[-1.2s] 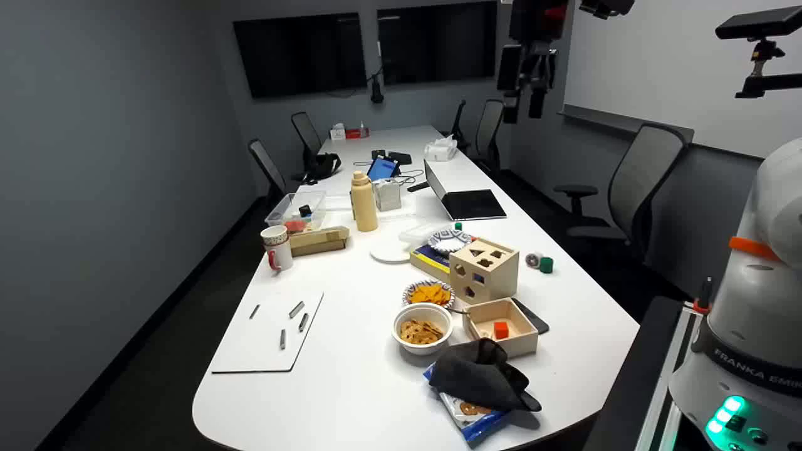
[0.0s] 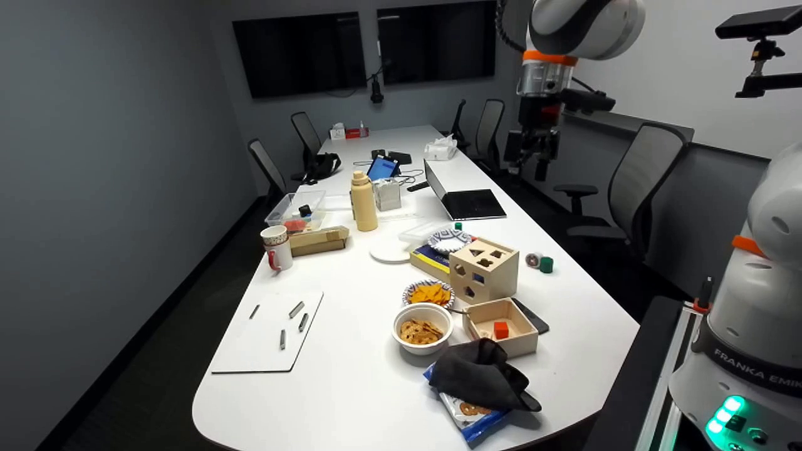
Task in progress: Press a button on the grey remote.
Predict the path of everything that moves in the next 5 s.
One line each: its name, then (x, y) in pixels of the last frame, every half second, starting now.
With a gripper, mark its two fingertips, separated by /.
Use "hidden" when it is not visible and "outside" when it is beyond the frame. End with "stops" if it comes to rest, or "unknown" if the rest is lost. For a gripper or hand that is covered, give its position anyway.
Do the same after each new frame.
gripper: (539, 180)/(516, 185) (539, 222)/(518, 227) (540, 256)/(529, 260) (532, 280)/(531, 280) (526, 292)/(525, 292) (525, 304)/(525, 304) (520, 309)/(520, 310) (519, 311)/(518, 311) (519, 311)/(518, 311) (522, 308)/(522, 308) (523, 293)/(523, 293)

